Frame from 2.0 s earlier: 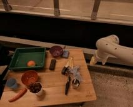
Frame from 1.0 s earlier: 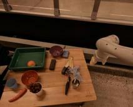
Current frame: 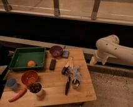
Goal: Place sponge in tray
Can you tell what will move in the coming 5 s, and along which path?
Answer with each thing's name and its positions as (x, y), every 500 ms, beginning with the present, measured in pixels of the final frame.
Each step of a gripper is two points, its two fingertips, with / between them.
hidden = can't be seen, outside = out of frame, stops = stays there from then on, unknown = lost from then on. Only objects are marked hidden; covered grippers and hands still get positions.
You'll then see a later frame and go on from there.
robot's right gripper: (92, 64)/(104, 63) (91, 64)/(104, 62) (82, 59)/(93, 56) (71, 55)/(82, 51) (71, 54)/(82, 51) (68, 52)/(79, 50) (68, 54)/(77, 53) (67, 54)/(77, 54) (66, 54)/(76, 53) (65, 54)/(74, 54) (65, 54)/(74, 55)

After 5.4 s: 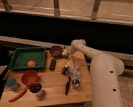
blue sponge: (65, 54) (65, 54) (65, 54) (66, 54) (69, 53) (68, 50) (58, 47) (50, 46) (47, 47) (39, 49) (32, 52)
robot's right gripper: (63, 54)/(72, 54) (63, 54)/(72, 55) (66, 54)/(69, 54) (68, 54)/(69, 54) (73, 54)/(73, 54) (73, 50)/(74, 50) (63, 47)/(63, 47) (51, 46)/(52, 46) (51, 46)/(51, 46) (45, 48)/(45, 48) (36, 52)/(37, 52)

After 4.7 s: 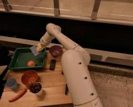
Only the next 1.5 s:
blue sponge: (35, 51) (30, 53) (31, 52) (31, 51)
robot's right gripper: (40, 50)/(41, 49) (35, 53)/(36, 53) (36, 51)/(37, 50) (33, 51)/(38, 50)

